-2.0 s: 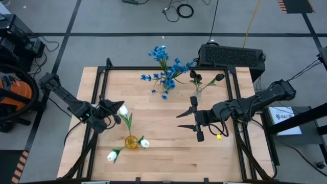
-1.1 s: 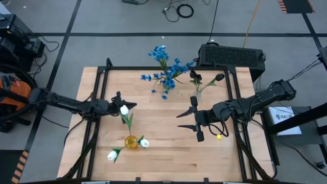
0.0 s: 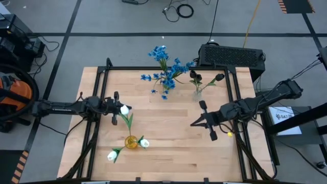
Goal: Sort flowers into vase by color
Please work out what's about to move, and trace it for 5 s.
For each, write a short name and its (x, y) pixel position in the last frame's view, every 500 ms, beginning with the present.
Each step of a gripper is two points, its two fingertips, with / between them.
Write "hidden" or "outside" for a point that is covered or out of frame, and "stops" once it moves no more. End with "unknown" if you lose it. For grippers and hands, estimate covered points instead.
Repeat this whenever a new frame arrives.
robot's left gripper: (132, 108)/(132, 108) (128, 107)/(128, 107) (128, 113)/(128, 113) stops
robot's right gripper: (190, 126)/(190, 126) (194, 120)/(194, 120) (194, 116)/(194, 116) (196, 113)/(196, 113) (198, 112)/(198, 112) (201, 110)/(201, 110) (204, 109)/(204, 109) (206, 107)/(206, 107) (205, 108)/(205, 108) (204, 110)/(204, 110) (205, 113)/(205, 113)

